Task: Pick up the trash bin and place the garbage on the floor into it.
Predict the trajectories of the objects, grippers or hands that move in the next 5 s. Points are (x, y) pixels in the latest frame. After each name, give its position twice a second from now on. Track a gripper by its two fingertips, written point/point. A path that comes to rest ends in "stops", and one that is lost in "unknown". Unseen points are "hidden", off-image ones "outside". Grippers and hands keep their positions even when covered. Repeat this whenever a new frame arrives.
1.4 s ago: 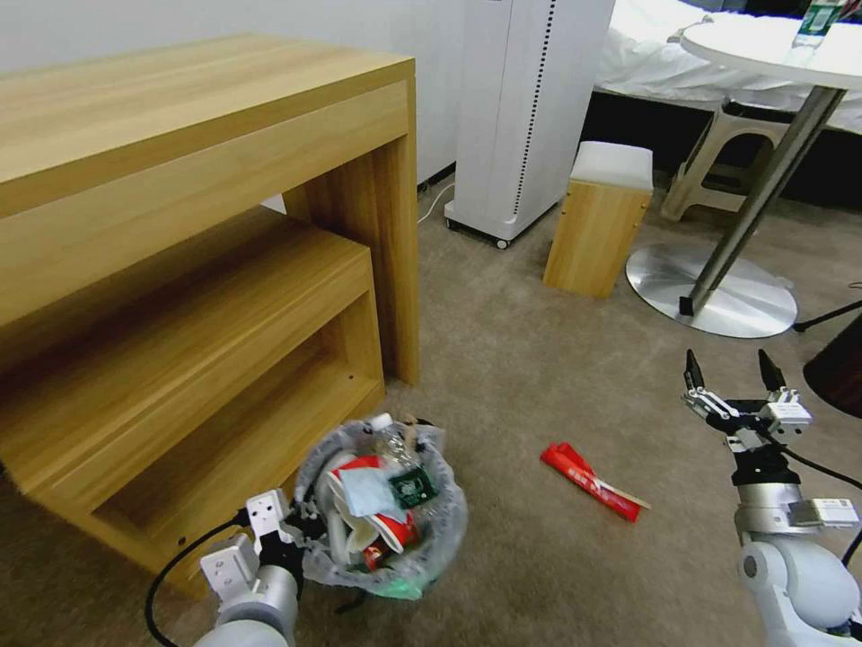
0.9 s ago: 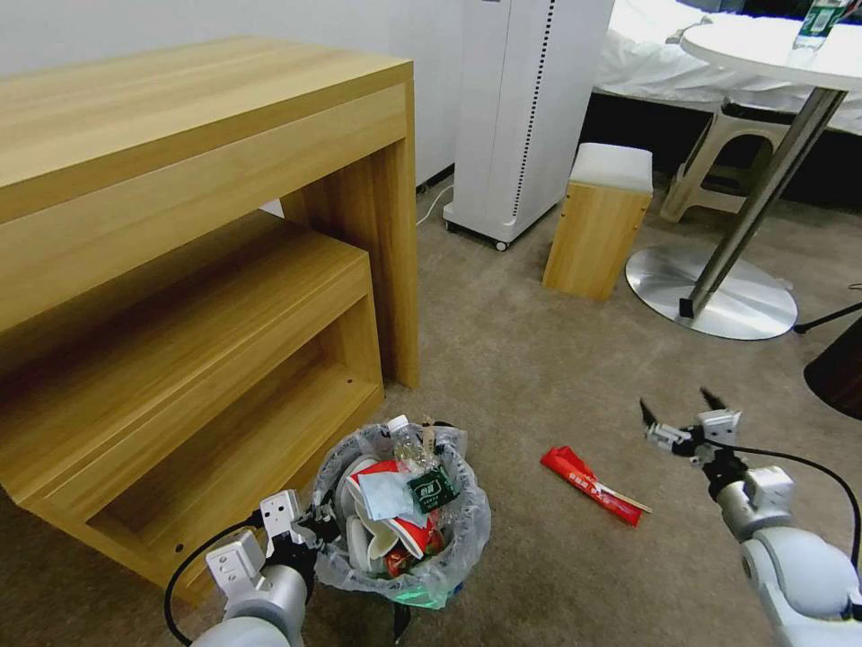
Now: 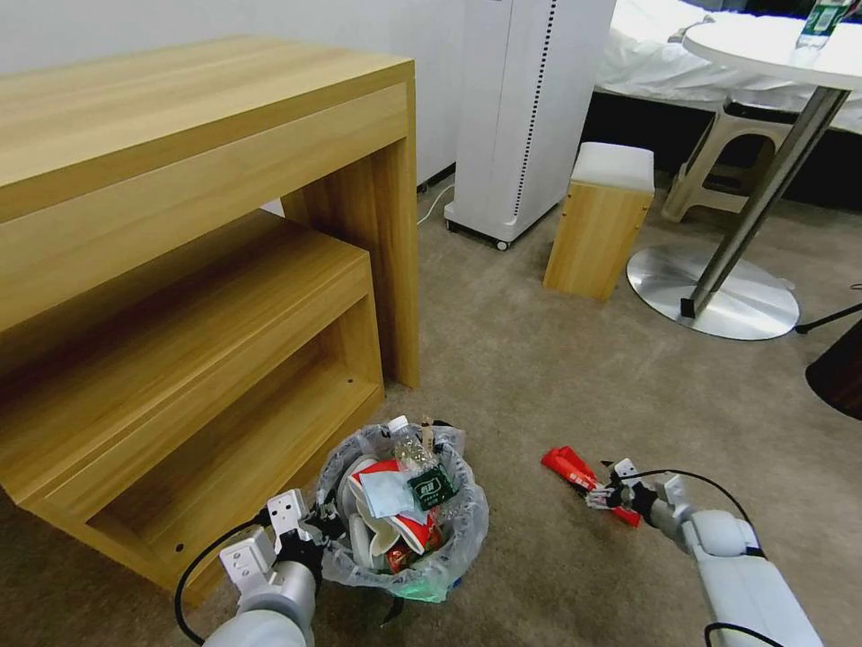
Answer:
trash bin with plastic liner: (401, 518) (400, 515) (401, 515) (403, 527) (445, 546) (464, 544) (453, 533) (439, 522) (425, 518) (411, 518) (405, 511)
red chopstick wrapper: (593, 485) (589, 487) (597, 492) (601, 448) (473, 387) (398, 407) (386, 445) (378, 478) (369, 492) (359, 495) (357, 488)
robot's left gripper: (333, 495)/(333, 495) (331, 493)/(332, 493) (333, 493)/(333, 492) (336, 506)/(336, 505) (382, 530)/(382, 529) (404, 520)/(405, 520) (391, 503)/(391, 503) (370, 497)/(371, 497) (365, 493)/(365, 493) (345, 497)/(345, 497) (344, 503)/(347, 502)
robot's right gripper: (606, 464)/(574, 485) (586, 476)/(570, 487) (591, 484)/(585, 487) (591, 430)/(591, 430) (444, 353)/(444, 353) (385, 395)/(384, 395) (388, 446)/(388, 446) (425, 468)/(418, 487) (461, 443)/(443, 496) (565, 316)/(516, 345) (572, 322)/(521, 350)

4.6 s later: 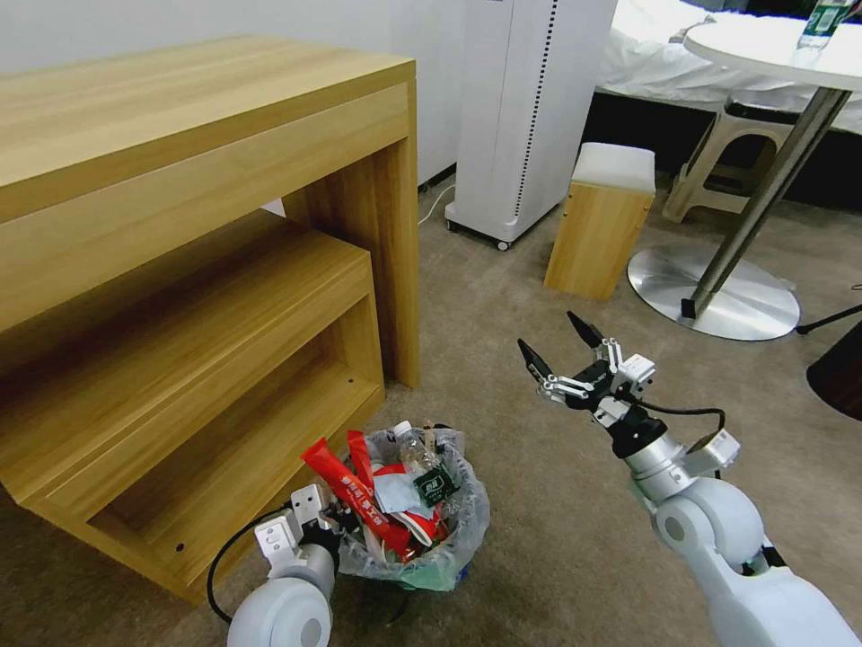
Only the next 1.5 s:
robot's left gripper: (347, 499)/(347, 499) (332, 499)/(341, 496) (251, 451)/(303, 443) (239, 413)/(311, 418)
robot's right gripper: (571, 317)/(522, 345) (576, 320)/(524, 347) (616, 317)/(557, 336) (714, 374)/(638, 383)

